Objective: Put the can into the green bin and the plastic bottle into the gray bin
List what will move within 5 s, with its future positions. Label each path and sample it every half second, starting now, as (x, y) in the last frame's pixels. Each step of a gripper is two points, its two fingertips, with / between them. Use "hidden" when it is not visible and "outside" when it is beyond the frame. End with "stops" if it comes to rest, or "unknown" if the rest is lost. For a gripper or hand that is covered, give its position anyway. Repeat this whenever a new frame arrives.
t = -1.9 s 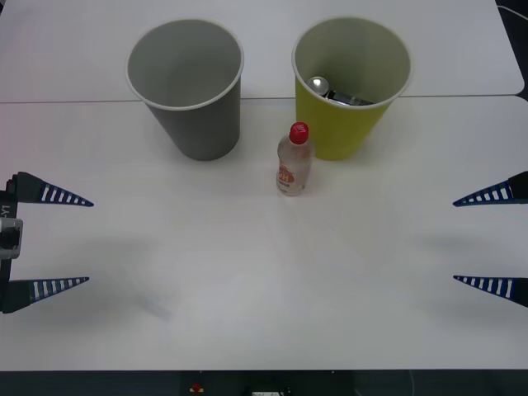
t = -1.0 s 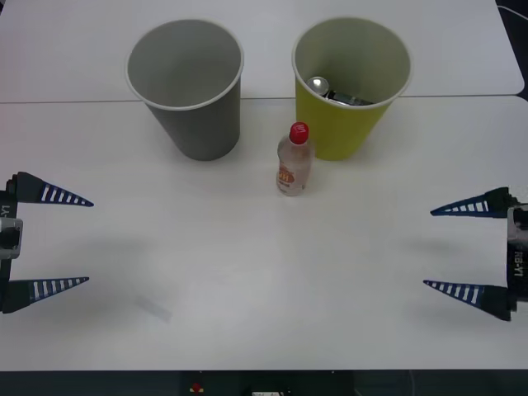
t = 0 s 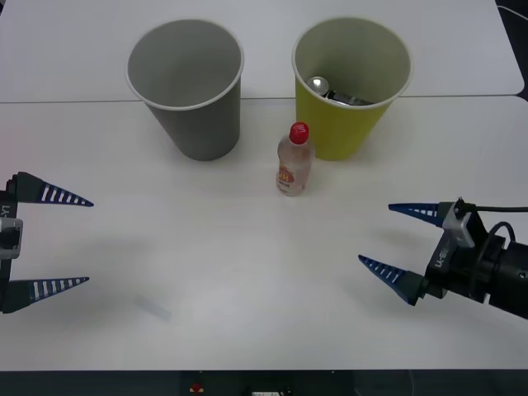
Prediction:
clear plastic bottle with red cap: (295, 161) (295, 161) (295, 161) (295, 161) (295, 161) (292, 160) (289, 158) (286, 160) (284, 163) (287, 168) (300, 176)
robot's right gripper: (363, 255)/(391, 208) (340, 242)/(375, 204) (319, 228)/(357, 197) (302, 210)/(340, 183) (281, 196)/(320, 171) (267, 186)/(306, 161) (256, 174)/(295, 150) (259, 167)/(288, 150) (268, 163)/(277, 157) (271, 168)/(280, 162) (280, 182)/(288, 173)

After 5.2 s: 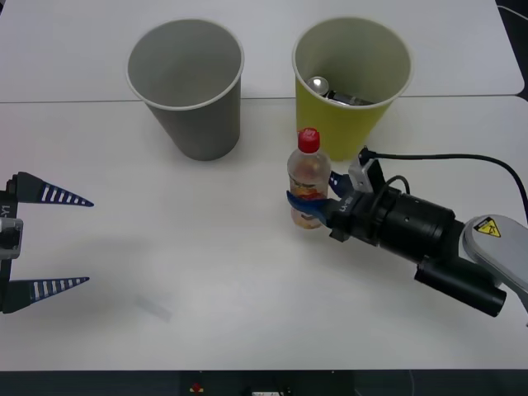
clear plastic bottle with red cap: (309, 180) (334, 175) (338, 162) (317, 132) (288, 86) (243, 34) (205, 17) (174, 4) (170, 20) (185, 97) (186, 97)
robot's right gripper: (291, 185)/(298, 176) (314, 185)/(320, 175) (318, 175)/(325, 165) (295, 148)/(303, 138) (268, 103)/(276, 92) (222, 42)/(232, 31) (179, 8)/outside (155, 6)/outside (148, 14)/outside (135, 17)/outside (169, 10)/outside

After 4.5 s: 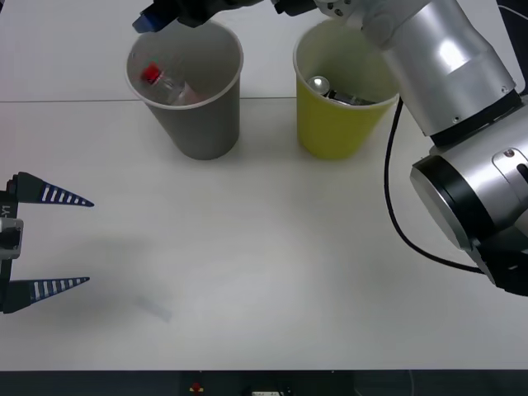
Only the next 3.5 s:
robot's right gripper: (134, 18)/outside (166, 9)/outside (227, 50)/(263, 3) (296, 122)/(320, 65) (360, 177)/(373, 115) (403, 213)/(411, 149) (416, 226)/(423, 162) (427, 235)/(431, 169)

